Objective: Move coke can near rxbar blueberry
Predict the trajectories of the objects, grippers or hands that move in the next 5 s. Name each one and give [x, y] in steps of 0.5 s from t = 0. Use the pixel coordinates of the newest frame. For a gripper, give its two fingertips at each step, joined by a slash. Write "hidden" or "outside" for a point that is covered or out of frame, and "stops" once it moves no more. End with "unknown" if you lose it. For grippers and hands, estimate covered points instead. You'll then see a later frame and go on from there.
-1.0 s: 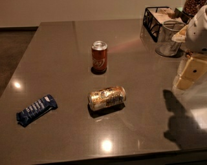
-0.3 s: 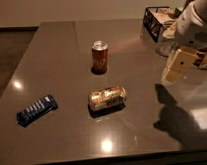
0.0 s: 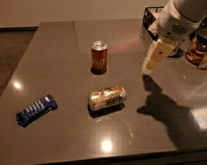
red Coca-Cola can: [99, 57] [99, 57] [99, 57] [99, 57] [99, 57] [99, 57] [99, 56] [96, 55] [85, 53] [72, 59] [63, 67]
robot gripper: [146, 71]/[149, 29] [127, 64]/[134, 28] [110, 62]/[121, 32] [102, 62]/[113, 35] [95, 63]/[106, 37] [92, 62]/[101, 40] [94, 57]/[98, 47] [90, 56]/[95, 45] [80, 54]/[84, 43] [66, 61]/[71, 49] [58, 69]/[62, 56]

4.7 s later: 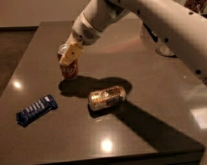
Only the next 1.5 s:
red Coca-Cola can: [68, 62] [60, 70] [55, 74] [52, 76]
robot gripper: [63, 63]/[67, 51] [55, 72]/[59, 59] [50, 77]/[54, 63] [47, 79]/[51, 65]

